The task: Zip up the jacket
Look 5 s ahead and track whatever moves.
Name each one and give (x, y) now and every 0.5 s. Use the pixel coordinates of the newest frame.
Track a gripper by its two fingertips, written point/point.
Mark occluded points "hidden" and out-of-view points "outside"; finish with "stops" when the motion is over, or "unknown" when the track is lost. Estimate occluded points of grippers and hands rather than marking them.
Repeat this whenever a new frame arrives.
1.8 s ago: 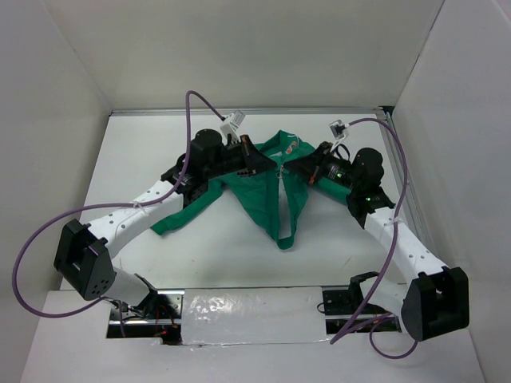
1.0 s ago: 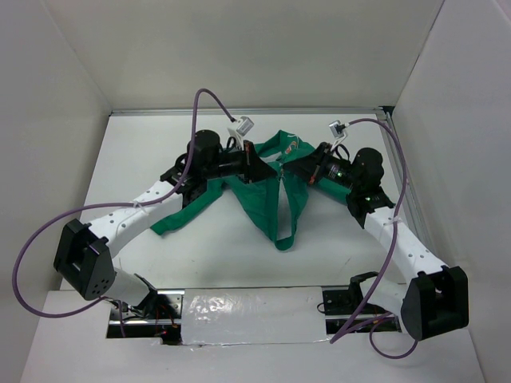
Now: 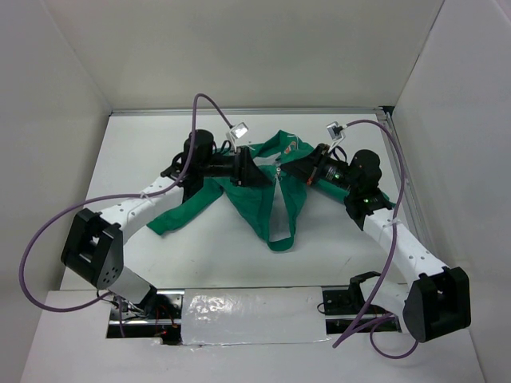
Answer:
robot's left gripper: (268, 182)/(273, 183) (264, 177)/(268, 177) (266, 177)/(270, 176) (268, 177)/(268, 176) (270, 179)/(270, 179) (272, 186)/(272, 186) (269, 194)/(269, 194) stops
robot's right gripper: (281, 165)/(281, 165) (279, 168)/(279, 168) (276, 170)/(276, 170) (274, 170)/(274, 170) (273, 167)/(273, 167) (276, 171)/(276, 171) (275, 188)/(288, 186) (269, 205)/(282, 201) (265, 198)/(277, 194) (268, 197)/(272, 195) (270, 198)/(274, 197)

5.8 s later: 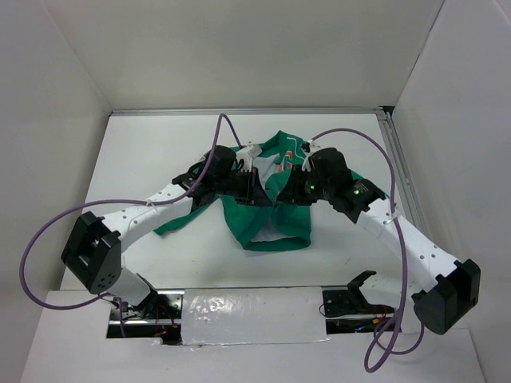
robot's left gripper: (271, 203)/(271, 203) (265, 211)/(265, 211) (266, 213)/(266, 213) (266, 212)/(266, 212) (265, 209)/(265, 209) (266, 209)/(266, 209) (266, 208)/(266, 208) (266, 207)/(266, 207) (266, 207)/(266, 207) (267, 208)/(267, 208) (259, 214)/(264, 216)
robot's right gripper: (279, 197)/(282, 197) (275, 200)/(275, 200) (274, 203)/(279, 204) (273, 206)/(279, 207) (276, 215)/(281, 216) (269, 212)/(274, 212) (267, 214)/(271, 214) (269, 207)/(269, 207) (272, 204)/(272, 204) (275, 201)/(275, 201) (272, 209)/(272, 209)

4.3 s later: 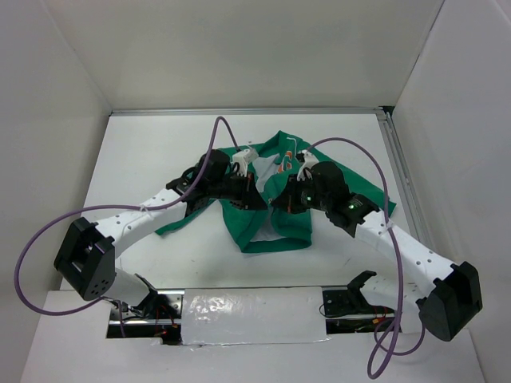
robot's left gripper: (267, 207)/(267, 207) (265, 212)/(265, 212) (248, 211)/(265, 227) (251, 187)/(267, 211) (257, 180)/(271, 204) (264, 185)/(271, 197) (268, 193)/(268, 193) (259, 198)/(259, 198) (266, 191)/(266, 191) (261, 192)/(261, 192) (255, 197)/(255, 197)
robot's right gripper: (274, 202)/(274, 202) (273, 205)/(273, 205) (273, 202)/(273, 202) (271, 197)/(271, 197) (273, 196)/(273, 196) (272, 196)/(272, 196) (274, 190)/(274, 190) (265, 195)/(265, 195) (269, 191)/(269, 191) (265, 184)/(265, 184) (280, 124)/(280, 124)

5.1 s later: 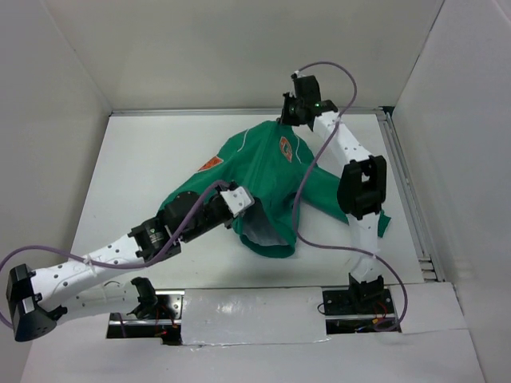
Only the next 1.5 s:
green zip-up jacket: (273, 187) (272, 190) (283, 175) (283, 175)
robot's left gripper: (253, 198)/(253, 198) (241, 244)/(248, 251) (229, 234)/(250, 246) (200, 163)/(223, 159)
robot's right gripper: (282, 121)/(282, 121) (282, 120)/(282, 120) (297, 105)/(320, 108) (336, 156)/(358, 168)

